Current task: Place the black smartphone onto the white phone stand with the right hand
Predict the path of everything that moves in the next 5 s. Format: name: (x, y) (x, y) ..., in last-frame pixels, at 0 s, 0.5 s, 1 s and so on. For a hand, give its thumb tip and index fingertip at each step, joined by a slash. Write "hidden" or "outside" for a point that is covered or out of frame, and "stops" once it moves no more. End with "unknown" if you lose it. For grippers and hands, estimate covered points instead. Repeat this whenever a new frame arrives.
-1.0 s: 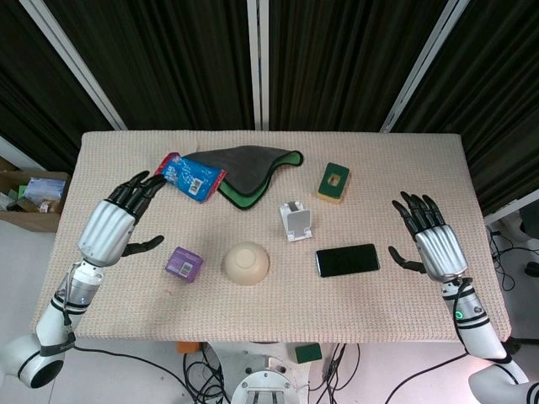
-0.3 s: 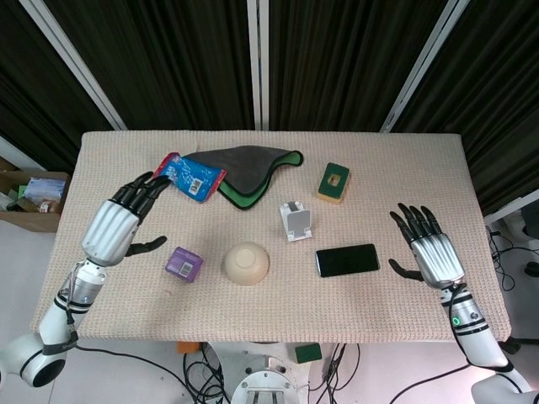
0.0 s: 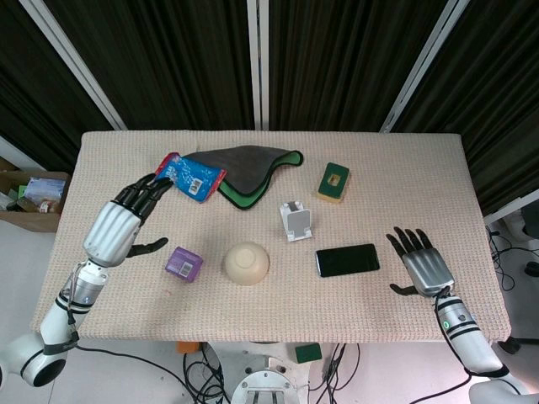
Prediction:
black smartphone: (348, 260) (348, 260) (348, 260) (348, 260) (348, 260) (347, 260) (344, 258) (344, 254) (352, 237) (349, 209) (325, 206)
left robot hand: (168, 240)/(173, 183) (170, 242)/(176, 185) (174, 243)/(179, 186) (173, 242)/(178, 185) (170, 241)/(173, 183) (169, 242)/(172, 183) (167, 242)/(169, 183) (165, 242)/(166, 183) (163, 241)/(163, 182) (161, 237)/(157, 178) (158, 234)/(153, 176)
right robot hand: (391, 285)/(387, 235) (376, 287)/(366, 240) (367, 275)/(352, 234) (367, 276)/(349, 237) (366, 273)/(351, 239) (366, 271)/(352, 241) (363, 268)/(350, 239) (364, 265)/(351, 234) (374, 248)/(360, 217) (378, 199)/(354, 187) (348, 179)/(315, 187)

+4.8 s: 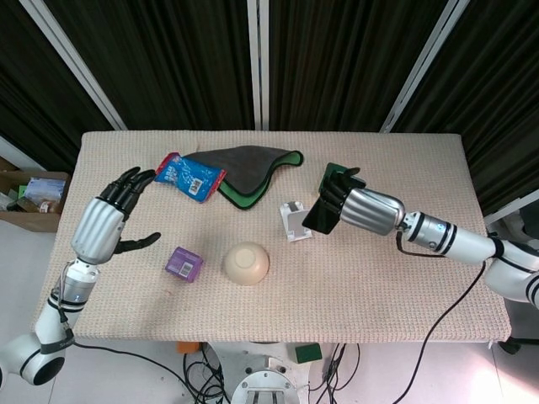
black smartphone: (328, 205) (319, 208) (310, 208) (305, 209) (304, 211) (302, 212) (298, 212) (295, 212) (296, 211) stops
left robot hand: (160, 234)/(156, 175) (156, 235)/(149, 177) (152, 234)/(146, 177) (148, 233)/(142, 177) (146, 233)/(140, 177) stops
right robot hand: (359, 170)/(323, 184) (333, 192)/(304, 190) (324, 196)/(292, 191) (319, 199)/(285, 192) (318, 199)/(284, 194) (316, 199)/(282, 194) (314, 199)/(278, 196) (311, 198)/(274, 197) (314, 196)/(270, 194) (318, 193)/(267, 190) (320, 191)/(269, 183)

